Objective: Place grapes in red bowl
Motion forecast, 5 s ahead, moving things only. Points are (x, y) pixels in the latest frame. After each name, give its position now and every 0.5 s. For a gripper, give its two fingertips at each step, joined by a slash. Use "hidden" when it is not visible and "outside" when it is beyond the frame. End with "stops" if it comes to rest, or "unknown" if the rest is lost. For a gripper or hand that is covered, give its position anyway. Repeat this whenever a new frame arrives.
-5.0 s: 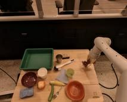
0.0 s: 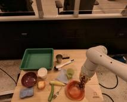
bunch of purple grapes: (82, 83) (82, 83) (82, 84) (83, 84) (83, 85) (83, 85) (83, 85) (84, 86) (84, 86) stops
robot's right gripper: (84, 83)/(81, 81) (84, 83)/(81, 81) (85, 84)/(82, 82) (85, 84)/(83, 82) (85, 84)/(83, 83) (86, 85)/(84, 83) (86, 85)/(84, 84) (86, 86)/(84, 84) stops

